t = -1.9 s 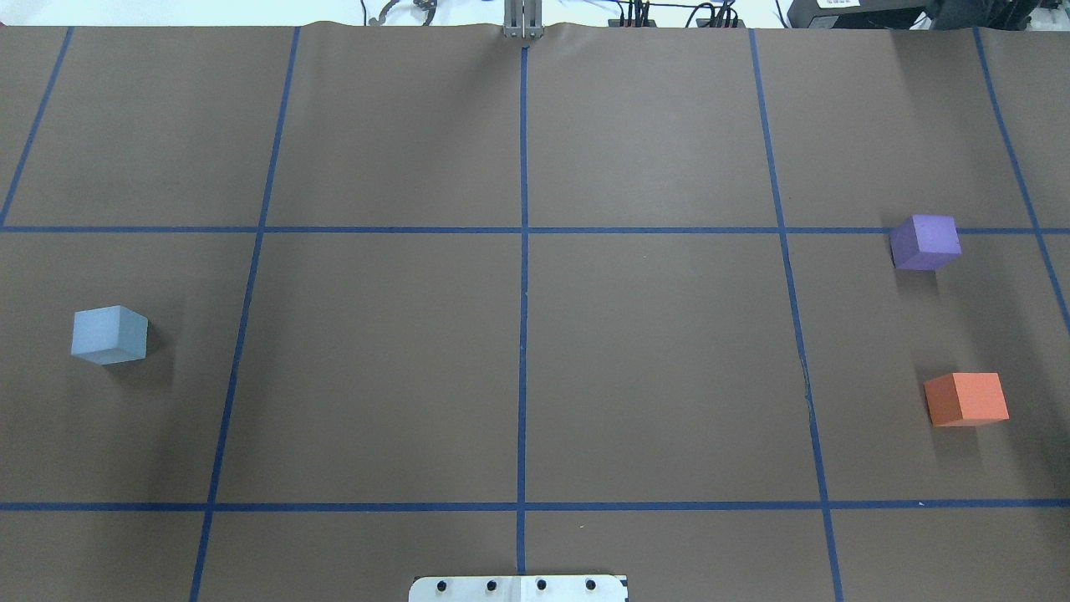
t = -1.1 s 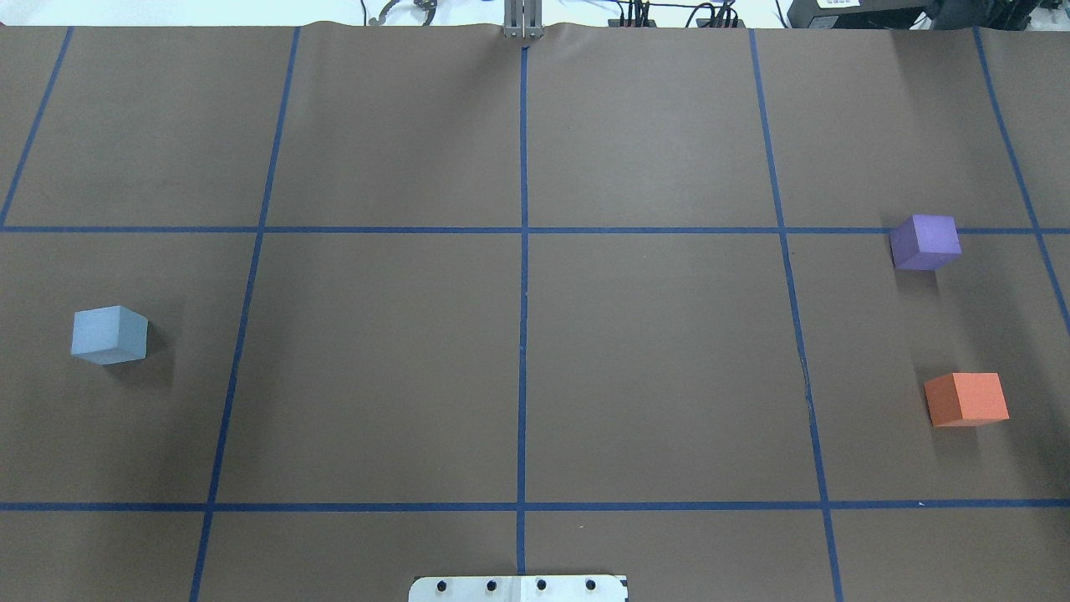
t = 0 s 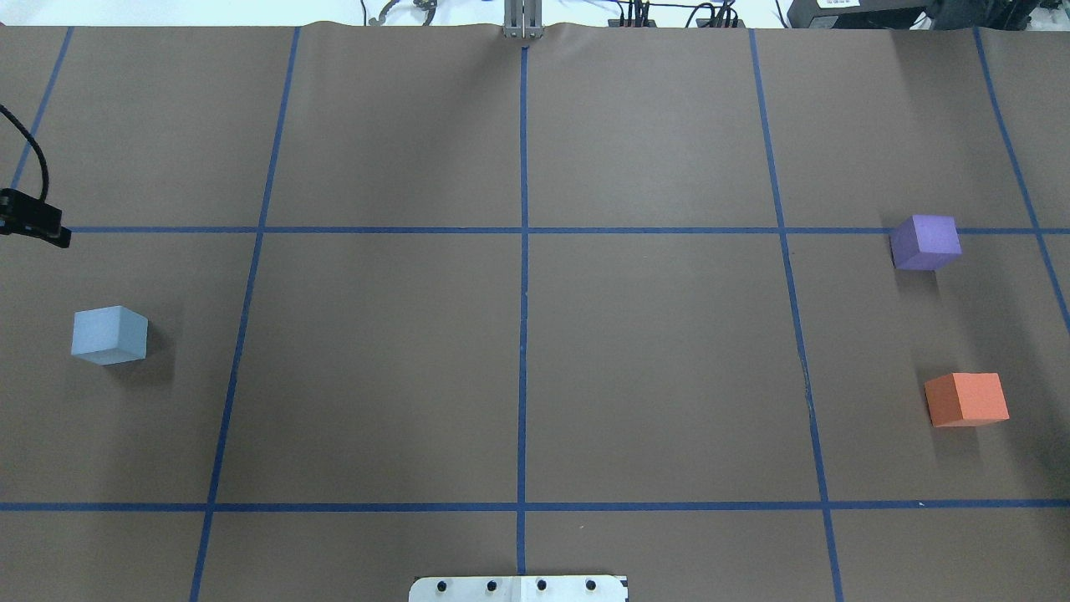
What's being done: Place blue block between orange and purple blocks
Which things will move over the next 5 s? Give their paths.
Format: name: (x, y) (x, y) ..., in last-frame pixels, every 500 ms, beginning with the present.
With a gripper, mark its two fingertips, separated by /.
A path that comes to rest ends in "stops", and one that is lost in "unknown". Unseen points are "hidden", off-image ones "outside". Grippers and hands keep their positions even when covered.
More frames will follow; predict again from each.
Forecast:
light blue block: (109, 334) (109, 334) (109, 334) (109, 334) (160, 307) (211, 279) (302, 245) (405, 245) (486, 266) (514, 282) (513, 284)
robot's left gripper: outside/(62, 241) (37, 297)/(108, 291) (57, 330)/(126, 323) (75, 343)/(143, 337) (107, 348)/(150, 344) (175, 299)/(216, 294) (301, 238)/(345, 234) (435, 256)/(478, 256) (494, 281)/(533, 280) (494, 287)/(536, 286) (474, 259)/(537, 256)
robot's right gripper: outside outside outside outside outside outside outside (912, 117)/(979, 135) (800, 98)/(876, 119) (759, 89)/(844, 112) (667, 129)/(756, 151)

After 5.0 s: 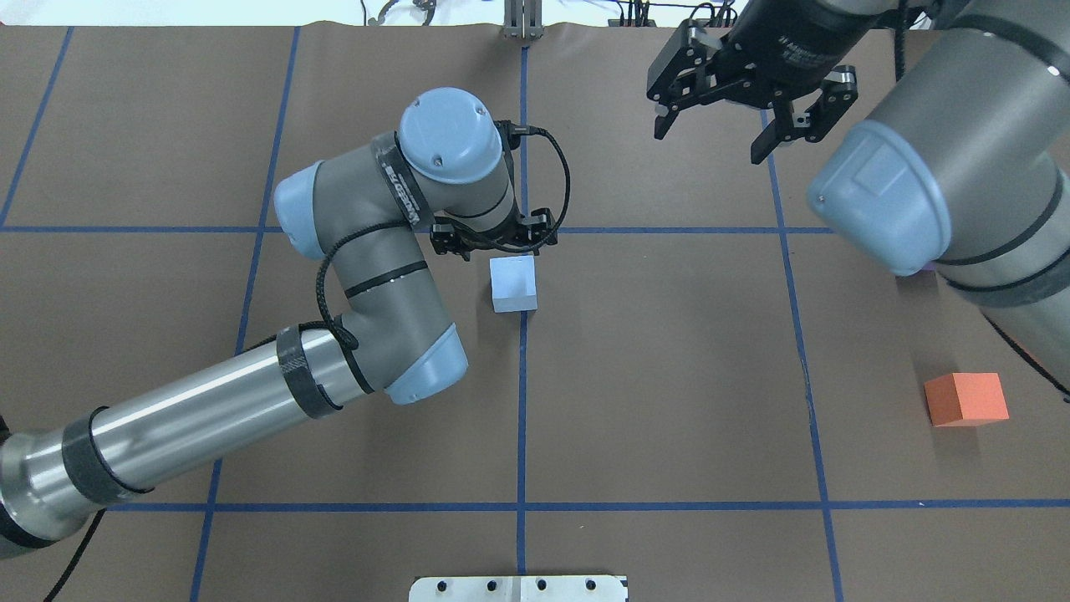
light blue block: (513, 284) (513, 284) (513, 284) (513, 284) (513, 284) (513, 284) (511, 280) (604, 266) (815, 244) (945, 245) (1009, 275)
robot's left gripper: (468, 251)/(530, 247) (326, 168)/(392, 169) (133, 151)/(202, 162) (71, 155)/(140, 169) (68, 155)/(137, 170) (69, 156)/(138, 170) (65, 151)/(134, 165) (8, 146)/(78, 160) outside outside outside
robot's right gripper: (656, 137)/(744, 158) (533, 193)/(616, 204) (479, 236)/(551, 237) (478, 267)/(543, 259) (487, 279)/(547, 268) (489, 285)/(540, 276) (485, 275)/(526, 268) (580, 234)/(629, 229) (794, 224)/(844, 219) (955, 242)/(1001, 239) (987, 266)/(1029, 265)

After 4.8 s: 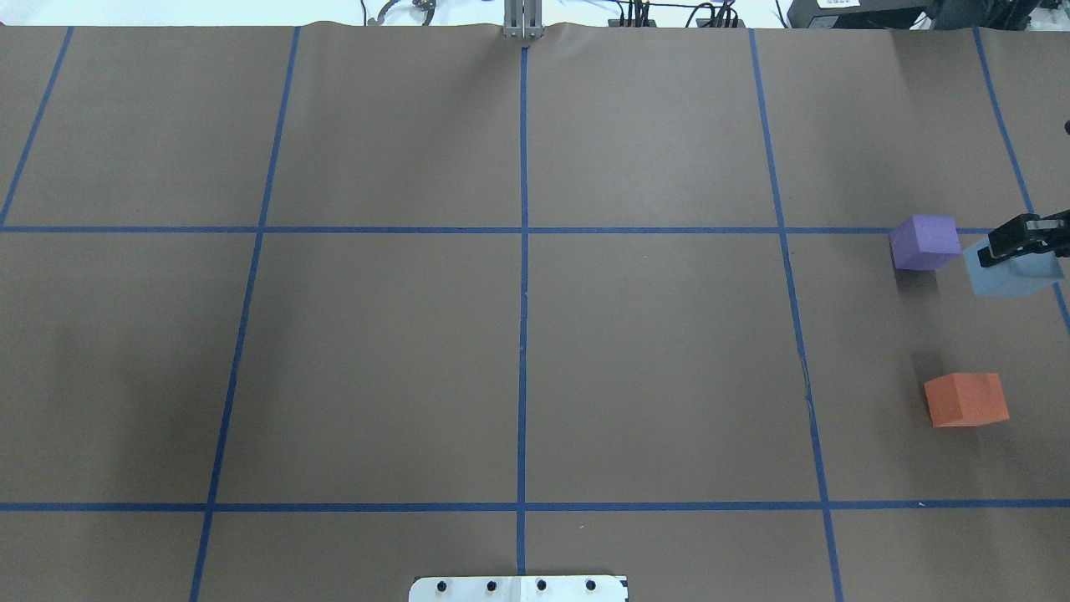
light blue block: (1011, 268) (1007, 283) (982, 298) (955, 314) (945, 316) stops
robot's right gripper: (980, 258)/(1023, 257) (978, 275)/(1020, 272) (951, 293)/(991, 288) (923, 309)/(961, 306) (920, 314)/(958, 311) (914, 309)/(952, 306) (913, 308)/(957, 305) (909, 301)/(967, 297) (970, 246)/(1029, 243) outside outside

